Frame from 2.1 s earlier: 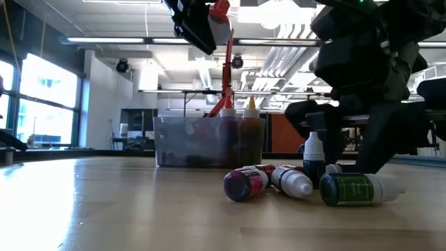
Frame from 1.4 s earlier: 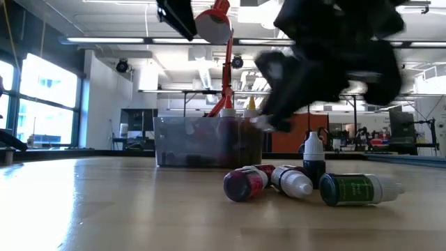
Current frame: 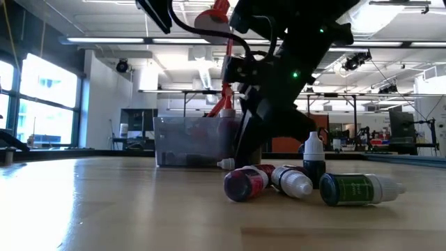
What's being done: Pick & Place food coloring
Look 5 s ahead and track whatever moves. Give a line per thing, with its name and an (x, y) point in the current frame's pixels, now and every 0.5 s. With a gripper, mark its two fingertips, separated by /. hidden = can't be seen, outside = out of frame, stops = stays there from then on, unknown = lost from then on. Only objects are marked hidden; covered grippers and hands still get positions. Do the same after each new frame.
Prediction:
robot's left gripper: (169, 35)/(170, 29) (167, 28)/(168, 23) (164, 30)/(165, 25) (162, 30)/(162, 26) (160, 31)/(161, 26) (124, 35)/(124, 32) (140, 85)/(145, 72) (196, 171)/(206, 169) (215, 151)/(227, 150) (209, 162)/(222, 163) (215, 164)/(227, 164)
robot's right gripper: (238, 158)/(234, 147) (238, 163)/(233, 153) (241, 175)/(236, 166) (249, 168)/(242, 156) (231, 132)/(225, 122) (289, 68)/(282, 61) (314, 77)/(311, 74) (304, 68)/(301, 67) (303, 65)/(300, 64) stops

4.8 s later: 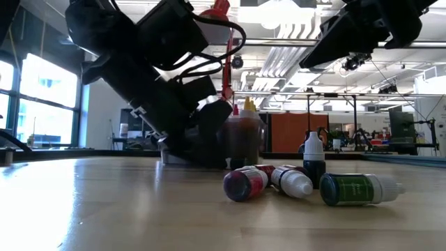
dark blue food coloring bottle: (236, 164) (237, 164) (246, 165) (271, 165) (277, 165) (277, 165) (277, 165) (281, 165) (258, 138) (217, 94) hidden
robot's left gripper: (211, 165)/(224, 166) (220, 157)/(232, 157) (236, 166)/(248, 164) (253, 160)/(266, 159) (266, 121)/(277, 119) (228, 37)/(233, 37) (217, 9)/(221, 10) (216, 8)/(220, 10) outside outside outside
robot's right gripper: (304, 64)/(300, 64) (305, 64)/(300, 64) (305, 64)/(301, 64) (306, 64)/(301, 65) (301, 116)/(297, 115) (288, 152)/(277, 148) (267, 147)/(271, 147) (282, 178)/(283, 174) (285, 174)/(284, 173) (202, 53)/(203, 55) (203, 121)/(204, 120)

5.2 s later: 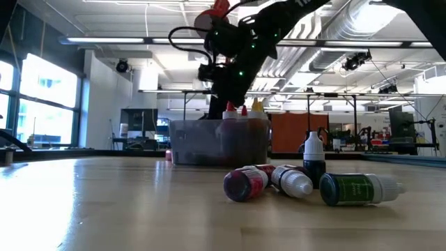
dark red food coloring bottle: (255, 175) (255, 175) (255, 175) (255, 175) (255, 175) (250, 175) (243, 175) (237, 175) stops
dark brown food coloring bottle: (292, 174) (292, 174) (292, 174) (292, 174) (288, 174) (283, 173) (278, 173) (273, 173) stops
robot's left gripper: outside outside outside (199, 77)/(198, 69) (202, 158)/(202, 156) (203, 160)/(205, 159) (186, 174)/(187, 174) (184, 174)/(185, 175) (183, 175)/(185, 175) (194, 170)/(194, 168) (207, 156)/(200, 147)
robot's right gripper: (207, 129)/(209, 128) (215, 85)/(214, 85) (306, 27)/(296, 33) (335, 88)/(305, 98) (300, 167)/(279, 160) (287, 164)/(282, 164) (200, 50)/(201, 51) (208, 115)/(209, 115) (210, 117)/(212, 117) (219, 33)/(218, 37) (245, 11)/(244, 14)

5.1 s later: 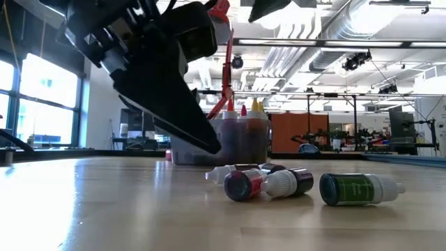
dark red food coloring bottle: (236, 175) (237, 175) (250, 173) (279, 173) (312, 174) stops
dark brown food coloring bottle: (272, 173) (272, 173) (283, 173) hidden hidden hidden hidden hidden hidden hidden hidden
robot's left gripper: (214, 149)/(208, 138) (227, 178)/(230, 182) (229, 177)/(230, 179) (233, 127)/(233, 127) (231, 133)/(233, 133) (237, 133)/(241, 131) (245, 128)/(251, 127) stops
robot's right gripper: (249, 15)/(248, 19) (260, 30)/(258, 31) (267, 36)/(264, 37) (296, 55)/(293, 56) outside outside outside outside outside outside outside

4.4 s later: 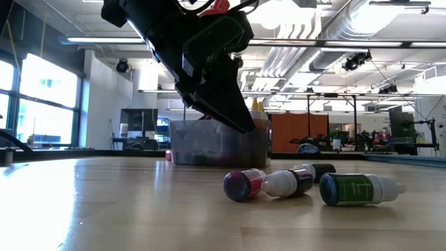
robot's left gripper: (245, 129)/(250, 128) (245, 129)/(250, 128) (242, 132)/(247, 131) (241, 132)/(246, 131) (241, 132)/(246, 131) (242, 131)/(247, 130) (242, 132)/(246, 131) (241, 133)/(246, 131) (229, 118)/(234, 120) (200, 6)/(203, 10) outside
robot's right gripper: outside outside outside outside outside outside outside outside outside outside (232, 58)/(233, 60)

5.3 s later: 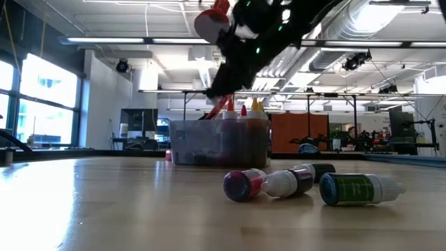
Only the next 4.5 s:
dark red food coloring bottle: (312, 174) (312, 174) (312, 174) (312, 174) (312, 174) (302, 160) (278, 125) (254, 91) hidden hidden
robot's left gripper: outside outside outside (225, 77)/(232, 63) (199, 158)/(207, 152) (194, 153)/(201, 146) (179, 159)/(184, 154) (158, 158)/(159, 152) (122, 63)/(120, 59) (125, 53)/(126, 51)
robot's right gripper: (207, 91)/(208, 92) (205, 120)/(207, 119) (260, 17)/(257, 18) (335, 64)/(326, 68) (339, 87)/(321, 94) (317, 161)/(296, 157) (320, 200)/(307, 192) (277, 149)/(274, 147) (205, 58)/(207, 59) (195, 113)/(196, 112)

